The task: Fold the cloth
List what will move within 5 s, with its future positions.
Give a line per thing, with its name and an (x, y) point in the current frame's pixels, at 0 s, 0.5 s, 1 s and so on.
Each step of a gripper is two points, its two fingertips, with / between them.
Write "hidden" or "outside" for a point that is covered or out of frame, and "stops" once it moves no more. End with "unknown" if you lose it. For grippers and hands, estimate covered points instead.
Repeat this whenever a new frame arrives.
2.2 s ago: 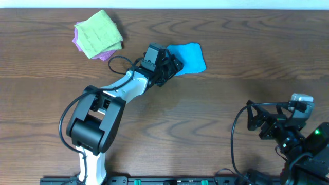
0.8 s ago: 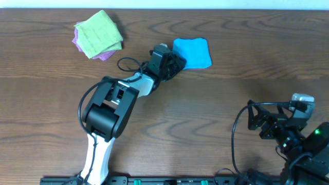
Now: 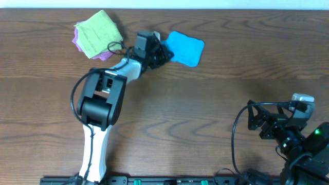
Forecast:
blue cloth: (184, 49) (171, 31) (154, 15) (130, 9) (119, 7) (110, 11) (107, 14) (102, 20) (99, 25) stops
robot's left gripper: (172, 54)/(173, 53) (169, 25)/(169, 25) (145, 7)/(145, 6) (122, 1)/(122, 1) outside (101, 5)/(102, 5) (98, 13)/(98, 13) (92, 29)/(92, 29) (86, 34)/(87, 34) (83, 36)/(89, 32) (68, 43)/(86, 33)

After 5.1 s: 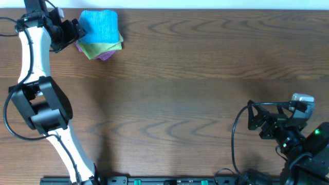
robot's left gripper: (67, 43)/(85, 33) (58, 36)/(80, 26) (52, 35)/(79, 29) (46, 69)/(81, 67) (39, 92)/(83, 98) (60, 103)/(98, 111) (77, 113)/(108, 120) (81, 118)/(109, 122) (76, 124)/(103, 124) (77, 128)/(103, 126) (77, 128)/(103, 126)

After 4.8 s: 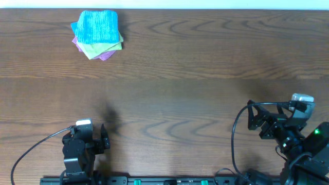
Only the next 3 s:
robot's right gripper: (249, 101)/(276, 103) (249, 101)/(276, 104) (226, 127)/(253, 124) (220, 134)/(245, 128) stops

